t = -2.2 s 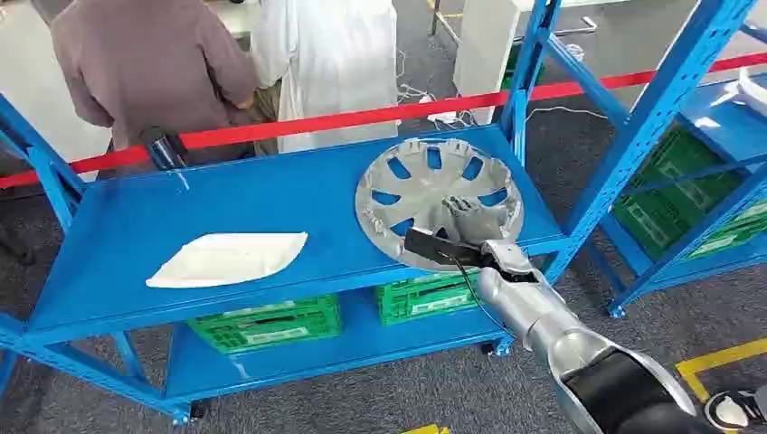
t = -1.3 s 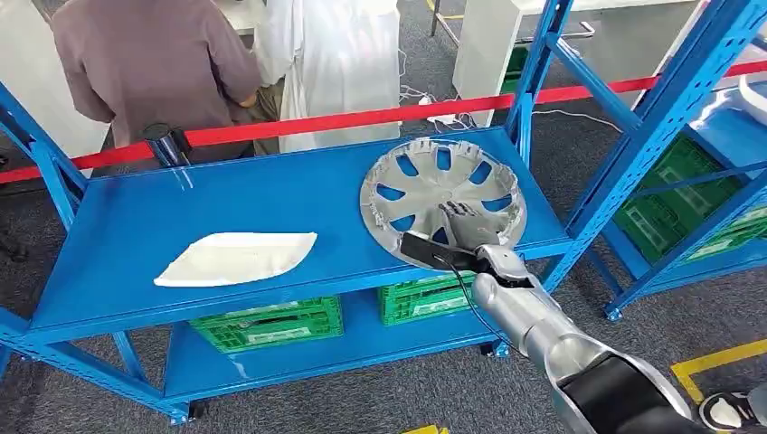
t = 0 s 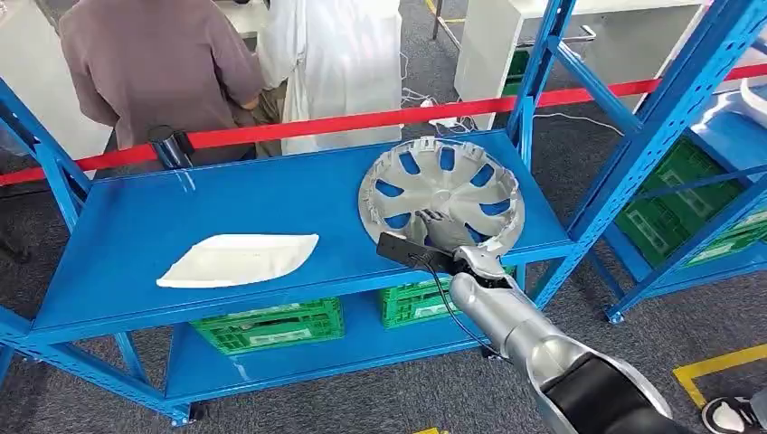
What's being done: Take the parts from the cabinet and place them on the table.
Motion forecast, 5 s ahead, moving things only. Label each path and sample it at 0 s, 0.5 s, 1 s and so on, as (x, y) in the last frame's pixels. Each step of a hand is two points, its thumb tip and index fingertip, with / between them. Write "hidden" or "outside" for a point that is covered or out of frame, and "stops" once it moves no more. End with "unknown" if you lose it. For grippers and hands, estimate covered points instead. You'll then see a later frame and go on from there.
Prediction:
grey plastic wheel cover: (441, 201) (441, 201) (452, 205) (453, 205) (446, 194) (414, 154) (408, 131) (396, 76) (372, 37) (354, 43) (343, 49)
right robot hand: (401, 239)/(416, 213) (401, 239)/(416, 215) (401, 237)/(413, 228) (401, 236)/(416, 227) (396, 222)/(414, 213) (366, 175)/(384, 166) (358, 160)/(378, 147) (348, 146)/(369, 115) (330, 138)/(353, 93) (319, 151)/(343, 105) (314, 162)/(336, 115)

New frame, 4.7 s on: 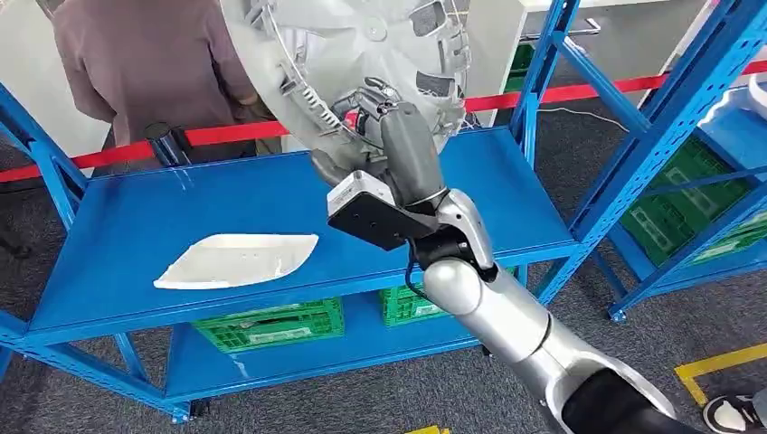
grey plastic wheel cover: (346, 46) (341, 52) (338, 58) (337, 65) (336, 72) (325, 68) (315, 64) stops
right robot hand: (315, 156)/(339, 109) (313, 165)/(334, 119) (312, 174)/(331, 128) (311, 182)/(329, 137) (309, 191)/(327, 145) (302, 190)/(319, 143) (295, 189)/(312, 141) (294, 189)/(312, 143) (288, 189)/(304, 144) stops

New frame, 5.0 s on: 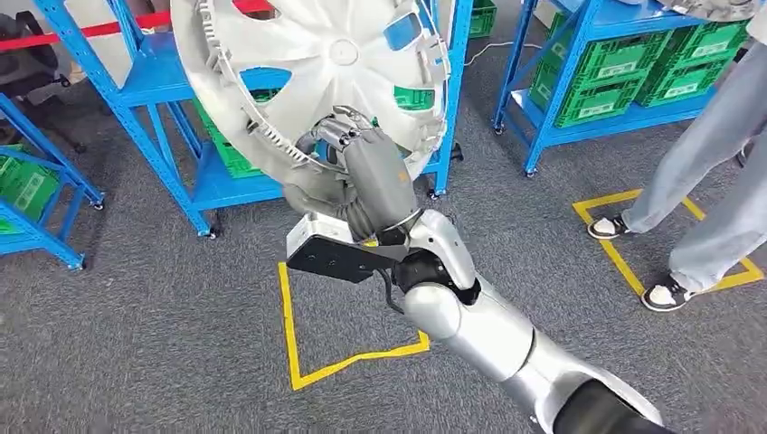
grey plastic wheel cover: (310, 65) (319, 70) (309, 68) (317, 89) (320, 89) (333, 93) (350, 96) (387, 90) (329, 85) (329, 90) (370, 96)
right robot hand: (286, 188)/(301, 143) (290, 194)/(307, 148) (283, 200)/(300, 153) (287, 220)/(302, 178) (291, 222)/(306, 179) (301, 224)/(316, 183) (313, 228)/(326, 187) (345, 219)/(360, 180) (297, 223)/(312, 182) (294, 227)/(308, 186) (328, 228)/(344, 190)

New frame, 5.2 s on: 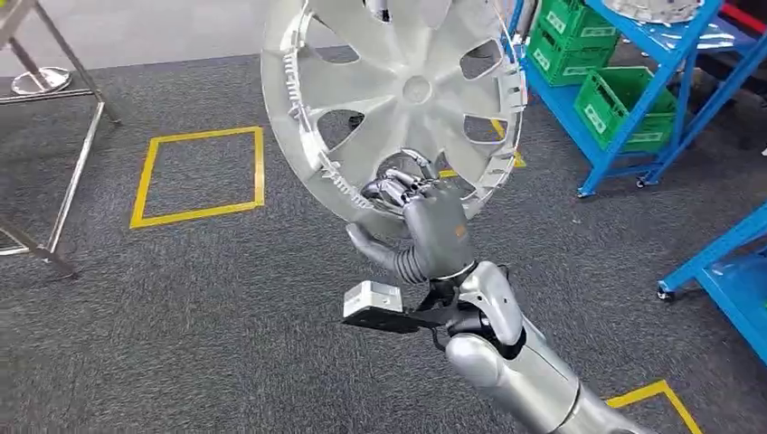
grey plastic wheel cover: (394, 98) (370, 94) (345, 90) (332, 84) (336, 75) (340, 66) (345, 60) (350, 57) (353, 53) (362, 51) (363, 51)
right robot hand: (349, 227)/(366, 191) (328, 226)/(344, 189) (308, 226)/(322, 187) (297, 222)/(311, 182) (300, 213)/(314, 172) (304, 204)/(318, 163) (308, 195)/(322, 154) (312, 188)/(328, 147) (315, 185)/(330, 144) stops

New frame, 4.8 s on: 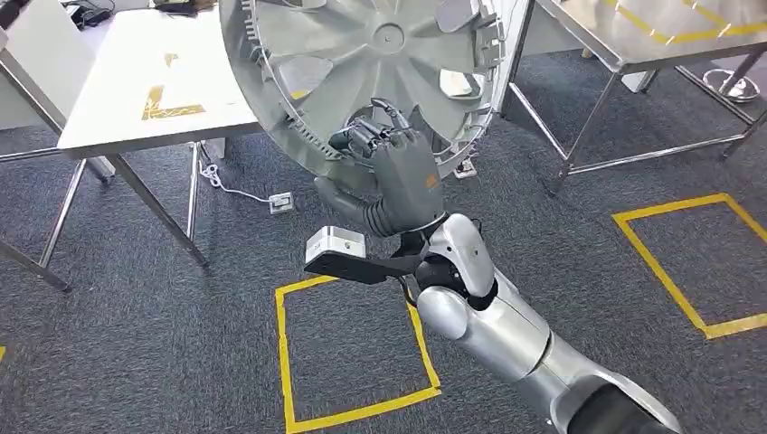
grey plastic wheel cover: (362, 50) (364, 52) (356, 53) (362, 55) (375, 68) (393, 67) (393, 65) (394, 62) (381, 67) (382, 123) (368, 171)
right robot hand: (318, 181)/(332, 140) (320, 183)/(334, 143) (313, 183)/(327, 145) (319, 185)/(333, 145) (327, 192)/(343, 152) (339, 191)/(356, 152) (338, 185)/(354, 146) (339, 182)/(355, 144) (326, 159)/(338, 125) (328, 117)/(345, 84) (326, 110)/(343, 66)

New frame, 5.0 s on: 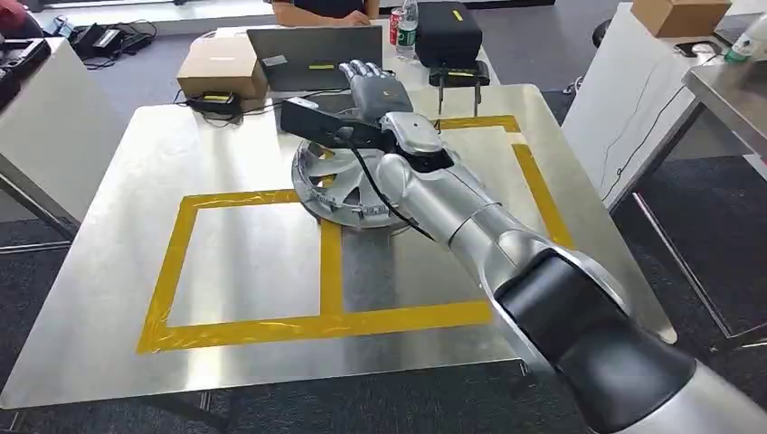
grey plastic wheel cover: (368, 171) (370, 173) (360, 172) (333, 162) (344, 142) (347, 126) (351, 111) (357, 91) (362, 78) (362, 65) (361, 53)
right robot hand: (326, 110)/(343, 66) (321, 108)/(336, 65) (304, 98)/(316, 45) (308, 92)/(319, 32) (312, 91)/(325, 32) (315, 89)/(328, 31) (319, 84)/(332, 26) (315, 80)/(329, 21) stops

